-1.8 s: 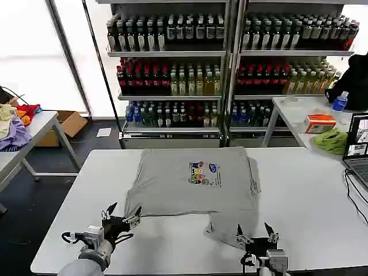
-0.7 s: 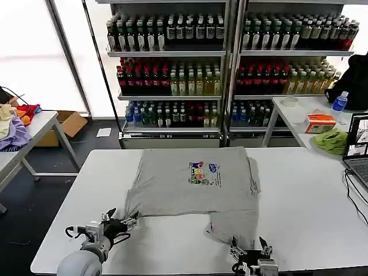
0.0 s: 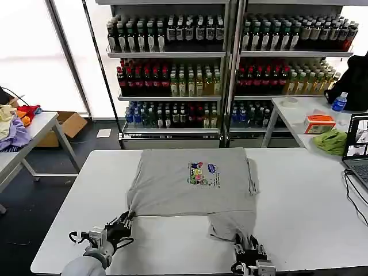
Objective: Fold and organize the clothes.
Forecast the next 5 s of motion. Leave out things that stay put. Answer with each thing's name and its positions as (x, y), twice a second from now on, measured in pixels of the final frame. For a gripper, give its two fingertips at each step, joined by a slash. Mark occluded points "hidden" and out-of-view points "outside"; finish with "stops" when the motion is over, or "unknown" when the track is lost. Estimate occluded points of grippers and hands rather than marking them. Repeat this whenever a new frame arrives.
gray printed T-shirt: (197, 185) (197, 185) (196, 179) (195, 174) (194, 168) stops
robot's left gripper: (131, 215)/(131, 215) (135, 215)/(135, 215) (132, 198)/(132, 198) (133, 183)/(133, 183) (136, 173)/(136, 173) (129, 173)/(146, 173) (125, 175)/(142, 174) (122, 172)/(139, 173) (124, 177)/(142, 178) (124, 178)/(141, 179) (129, 179)/(135, 180)
robot's right gripper: (243, 240)/(243, 240) (243, 228)/(243, 228) (245, 196)/(245, 196) (241, 172)/(241, 172) (236, 159)/(236, 159) (222, 159)/(240, 160) (225, 158)/(243, 162) (238, 167)/(257, 170) (247, 176)/(266, 178) (247, 180)/(266, 180) (242, 185)/(261, 185)

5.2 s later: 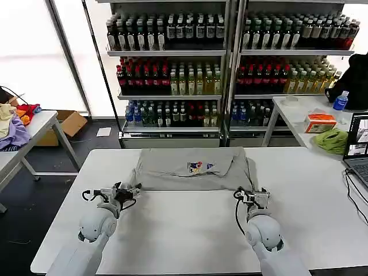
gray printed T-shirt: (194, 168) (193, 169) (194, 179) (197, 191) (199, 203) (203, 213) stops
robot's left gripper: (131, 182)/(131, 182) (130, 187)/(131, 187) (128, 191)/(128, 191) (128, 201)/(128, 201) (128, 226)/(128, 226) (118, 239)/(140, 245) (118, 229)/(140, 235) (118, 193)/(140, 199) (132, 170)/(150, 175) (135, 163)/(151, 166) (133, 166)/(149, 169)
robot's right gripper: (250, 188)/(250, 188) (249, 193)/(249, 193) (251, 197)/(251, 197) (261, 212)/(261, 212) (272, 232)/(272, 232) (263, 244)/(287, 245) (272, 220)/(298, 223) (265, 173)/(288, 174) (247, 157)/(265, 156) (236, 149)/(253, 149) (232, 154)/(248, 153)

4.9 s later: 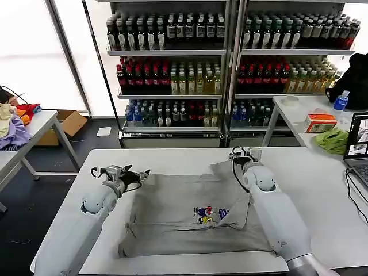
gray printed T-shirt: (203, 213) (203, 213) (203, 213) (203, 213) (203, 213) (202, 213) (200, 216) (199, 220) (199, 224) stops
robot's left gripper: (134, 165)/(150, 169) (133, 169)/(148, 173) (144, 172)/(144, 172) (146, 177)/(146, 177) (148, 176)/(148, 176) (143, 171)/(143, 171) (144, 178)/(144, 178) (142, 189)/(142, 189) (136, 197)/(136, 197) (134, 203)/(134, 203) (127, 205)/(145, 210)
robot's right gripper: (232, 154)/(248, 153) (231, 157)/(247, 156) (232, 160)/(244, 160) (240, 165)/(240, 165) (241, 166)/(241, 166) (242, 156)/(242, 156) (243, 168)/(243, 168) (253, 187)/(253, 187) (259, 199)/(259, 199) (262, 204)/(262, 204) (249, 210)/(268, 210)

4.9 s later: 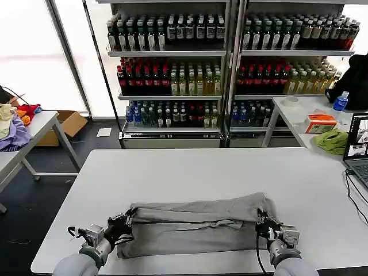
gray printed T-shirt: (200, 227) (200, 227) (200, 227) (200, 227) (200, 227) (193, 226) (163, 223) (133, 220) (112, 218) (129, 220) (138, 220)
robot's left gripper: (128, 205)/(146, 210) (126, 206)/(145, 211) (123, 204)/(142, 208) (123, 209)/(142, 210) (136, 215)/(136, 215) (136, 219)/(136, 219) (125, 219)/(125, 219) (59, 199)/(59, 199) (59, 190)/(59, 190) (108, 197)/(108, 197) (133, 198)/(133, 198)
robot's right gripper: (259, 209)/(259, 209) (254, 211)/(275, 211) (266, 199)/(288, 200) (272, 191)/(295, 194) (277, 188)/(300, 191) (278, 187)/(302, 189) (277, 186)/(300, 189) (276, 185)/(299, 187) (279, 186)/(302, 189) (279, 191)/(303, 194) (279, 196)/(303, 199)

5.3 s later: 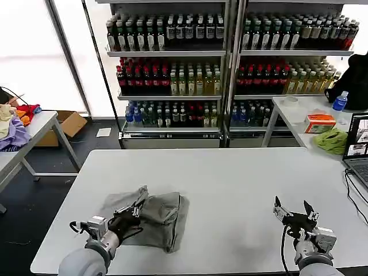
gray printed T-shirt: (140, 220) (142, 221) (143, 221) (144, 221) (144, 221) (144, 221) (144, 221) (145, 221) (144, 221) (127, 219) (81, 209)
robot's left gripper: (143, 199)/(143, 199) (154, 202)/(154, 202) (160, 200)/(160, 200) (157, 200)/(175, 203) (166, 195)/(184, 195) (124, 194)/(141, 191) (110, 202)/(127, 199) (118, 209)/(118, 209) (122, 214)/(122, 214) (109, 210)/(109, 210) (44, 190)/(44, 190)
robot's right gripper: (279, 196)/(303, 200) (280, 199)/(304, 202) (278, 200)/(302, 204) (277, 200)/(301, 204) (273, 198)/(296, 201) (267, 196)/(289, 199) (267, 198)/(290, 200) (267, 200)/(289, 202) (267, 198)/(289, 200) (268, 194)/(291, 197) (265, 193)/(287, 195)

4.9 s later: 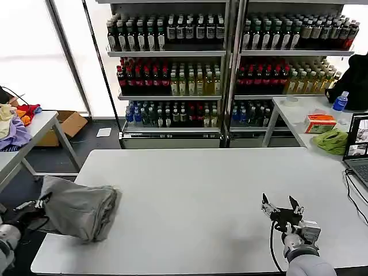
gray printed T-shirt: (76, 210) (98, 207) (117, 206) (128, 214) (139, 222) stops
robot's left gripper: (52, 195)/(52, 195) (58, 185)/(58, 185) (133, 200)/(141, 202) (152, 200)/(172, 206) (149, 191)/(169, 195) (114, 197)/(135, 203) (100, 203)/(121, 210) (92, 217)/(113, 221) (89, 237)/(111, 239) (92, 243)/(113, 245) (88, 238)/(108, 240)
robot's right gripper: (265, 193)/(288, 195) (269, 194)/(292, 196) (269, 201)/(292, 204) (264, 200)/(287, 203) (243, 197)/(264, 199) (215, 200)/(233, 201) (194, 206)/(212, 206) (183, 206)/(201, 206) (178, 205)/(196, 204) (178, 205)/(197, 204) (174, 210)/(192, 209)

